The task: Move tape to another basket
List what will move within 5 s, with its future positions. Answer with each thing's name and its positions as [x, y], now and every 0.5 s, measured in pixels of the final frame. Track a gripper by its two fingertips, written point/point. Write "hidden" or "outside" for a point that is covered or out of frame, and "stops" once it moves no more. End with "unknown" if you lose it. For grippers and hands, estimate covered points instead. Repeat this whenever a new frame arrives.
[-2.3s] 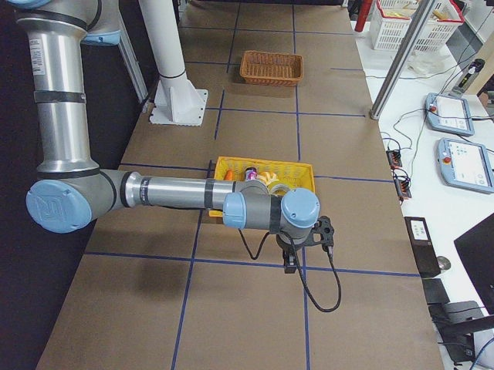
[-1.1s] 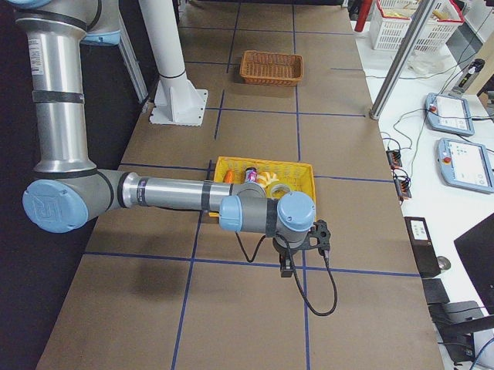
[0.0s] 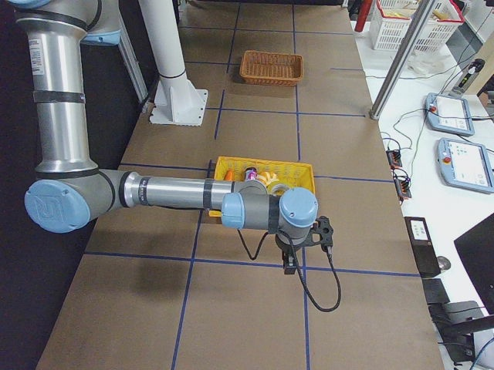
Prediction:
yellow tape roll: [280, 193] [280, 193] [280, 193] [280, 193] [280, 193] [280, 193] [280, 193] [280, 193] [280, 193] [281, 192] [285, 180]
robot's right gripper: [285, 238]/[287, 267] [296, 226]/[300, 254] [305, 205]/[310, 231] [301, 174]/[303, 196] [292, 175]/[297, 195] [290, 186]/[296, 205] [286, 188]/[292, 207] [282, 192]/[288, 210] [282, 194]/[287, 211] [284, 202]/[285, 206] [290, 190]/[291, 195]

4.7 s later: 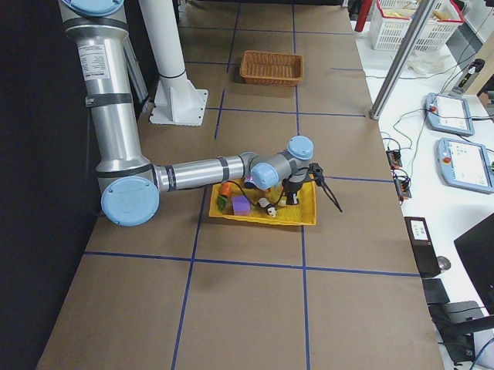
yellow tape roll: [283, 190] [287, 169] [291, 149] [294, 127] [283, 105] [273, 84] [264, 70] [254, 57] [246, 46] [242, 43] [239, 41]
robot's left gripper: outside outside outside/[290, 1] [298, 11]/[300, 14] [296, 32]/[301, 33] [288, 44]/[293, 42] [276, 42]/[282, 35] [266, 39]/[273, 27] [263, 31]/[271, 15] [254, 33]/[263, 16] [247, 36]/[256, 20]
robot's right gripper: [287, 199]/[288, 204] [293, 178]/[294, 183] [298, 149]/[299, 154] [290, 134]/[290, 138] [279, 117]/[279, 122] [272, 99]/[271, 103] [263, 82]/[262, 87] [254, 67]/[254, 72] [245, 55]/[245, 60] [241, 52]/[241, 57] [239, 50]/[239, 55]

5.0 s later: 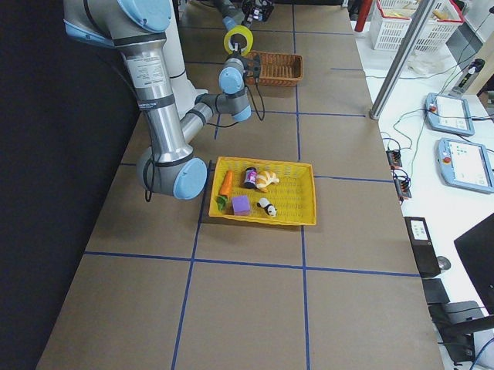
yellow tape roll: [239, 41] [237, 40] [236, 40] [237, 41] [238, 40] [242, 37] [251, 34] [265, 33] [270, 38] [272, 46] [274, 53]
robot's left gripper: [247, 37]/[255, 20] [241, 40]/[250, 23] [239, 41]/[248, 25] [239, 42]/[247, 27] [241, 38]/[244, 35] [243, 37]/[245, 33] [257, 29]/[259, 25] [271, 30]/[273, 27] [277, 39]/[278, 37] [278, 47]/[278, 46] [276, 57]/[276, 57]
robot's right gripper: [239, 50]/[239, 55] [237, 50]/[237, 54] [236, 49]/[236, 54] [236, 49]/[236, 54] [236, 43]/[236, 59] [237, 41]/[236, 62] [237, 42]/[237, 62] [244, 49]/[243, 70] [263, 72]/[263, 93] [279, 109]/[281, 128] [288, 142]/[294, 158]

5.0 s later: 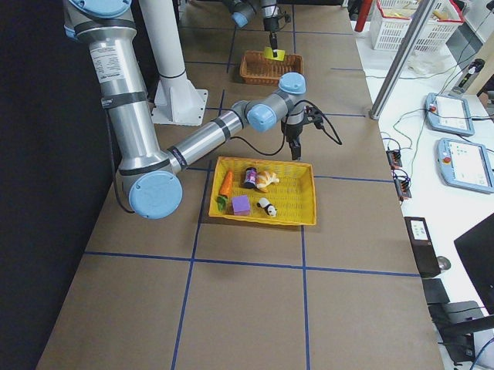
yellow tape roll: [274, 54] [272, 58] [270, 62] [268, 67] stops
robot's left gripper: [276, 58]/[276, 58] [273, 65]/[273, 67] [271, 63]/[271, 65] [273, 46]/[270, 53] [283, 22]/[279, 29] [286, 6]/[284, 11] outside/[284, 1] outside outside stops
robot's right gripper: [289, 143]/[295, 160] [295, 161]/[304, 180] [292, 173]/[299, 194] [285, 196]/[289, 220] [277, 220]/[282, 246] [272, 229]/[275, 257] [266, 232]/[269, 260] [266, 236]/[267, 264] stops

